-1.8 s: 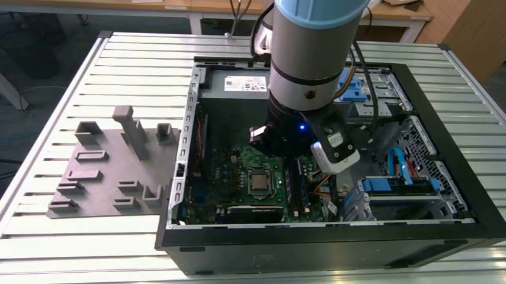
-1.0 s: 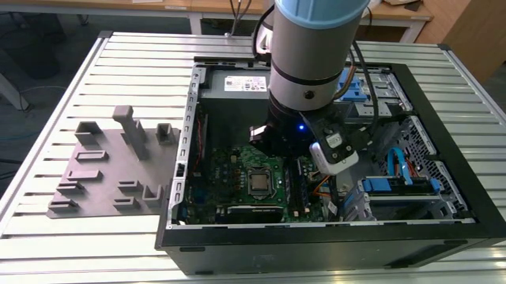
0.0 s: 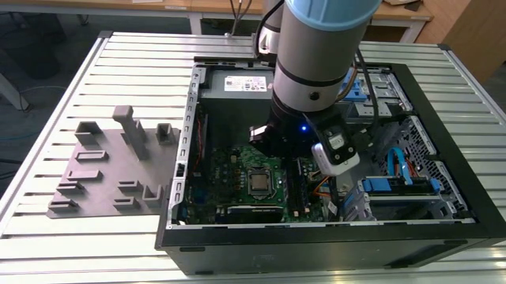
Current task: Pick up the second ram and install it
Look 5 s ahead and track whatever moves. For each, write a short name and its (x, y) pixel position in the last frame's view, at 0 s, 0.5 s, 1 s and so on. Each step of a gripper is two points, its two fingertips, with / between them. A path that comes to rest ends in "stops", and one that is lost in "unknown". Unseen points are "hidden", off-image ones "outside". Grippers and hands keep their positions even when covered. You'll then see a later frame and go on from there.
gripper: (285, 165)/(285, 165) (286, 165)/(285, 165) (286, 165)/(285, 165) (286, 166)/(286, 166) (287, 167)/(286, 167) (287, 168)/(286, 168) (286, 169)/(286, 169) (286, 170)/(286, 170) (286, 171)/(286, 171) (288, 173)/(288, 173) (291, 174)/(291, 174)

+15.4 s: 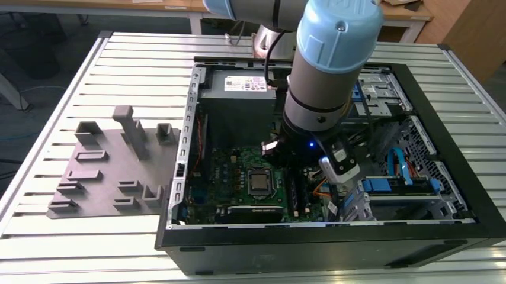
gripper: (293, 174)/(290, 174) (295, 170)/(291, 170) (297, 164)/(293, 164) (296, 160)/(296, 160) (296, 160)/(296, 160) (296, 160)/(296, 160) (296, 160)/(296, 160) (294, 160)/(294, 160) (293, 156)/(293, 156) stops

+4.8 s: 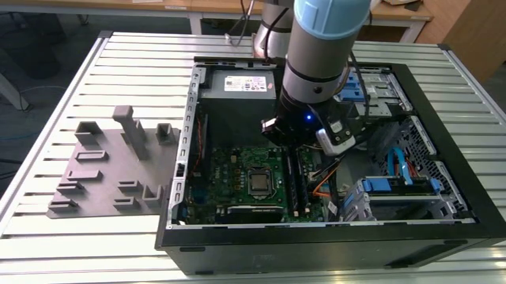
gripper: (290, 153)/(290, 153) (290, 155)/(290, 155) (290, 154)/(290, 154) (291, 155)/(291, 155) (292, 163)/(292, 163) (293, 171)/(293, 171) (294, 180)/(294, 180) (295, 187)/(295, 187) stops

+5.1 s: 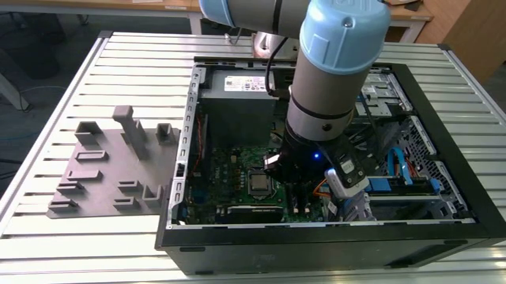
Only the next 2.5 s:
gripper: (294, 191)/(294, 191) (294, 191)/(294, 191) (296, 188)/(296, 188) (296, 184)/(296, 184) (295, 176)/(295, 176) (295, 173)/(295, 173)

